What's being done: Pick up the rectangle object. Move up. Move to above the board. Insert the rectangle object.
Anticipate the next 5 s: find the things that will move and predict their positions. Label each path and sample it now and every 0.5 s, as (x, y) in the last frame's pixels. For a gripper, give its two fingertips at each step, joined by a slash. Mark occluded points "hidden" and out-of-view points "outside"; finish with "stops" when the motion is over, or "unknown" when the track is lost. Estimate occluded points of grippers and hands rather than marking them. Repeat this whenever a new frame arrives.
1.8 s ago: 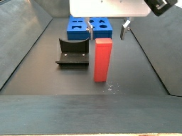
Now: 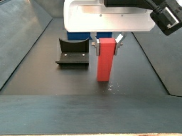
red rectangular block: (106, 58) (106, 59) (107, 59) (108, 59) (108, 59) (109, 59) (109, 59) (109, 59) (111, 59) (123, 49) (138, 32)
gripper: (100, 54)/(113, 53) (102, 54)/(115, 53) (103, 54)/(116, 54) (103, 55)/(116, 54) (103, 55)/(116, 54) (103, 55)/(116, 54) (103, 55)/(116, 54) (103, 55)/(116, 54) (104, 55)/(117, 54) (120, 42)/(134, 42) (132, 25)/(148, 24)

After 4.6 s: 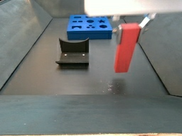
red rectangular block: (126, 47) (141, 28) (150, 14) (159, 0) (133, 4) (119, 2) hidden hidden hidden (94, 2) (88, 3)
gripper: (122, 39)/(137, 39) (135, 20)/(152, 19) outside outside outside outside outside outside outside outside outside

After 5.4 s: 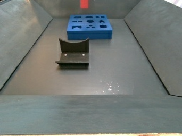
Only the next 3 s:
red rectangular block: (84, 4) (80, 5) (76, 5) (75, 6) (77, 7) (80, 8) (81, 8)
gripper: outside outside outside outside outside outside outside/(85, 1)

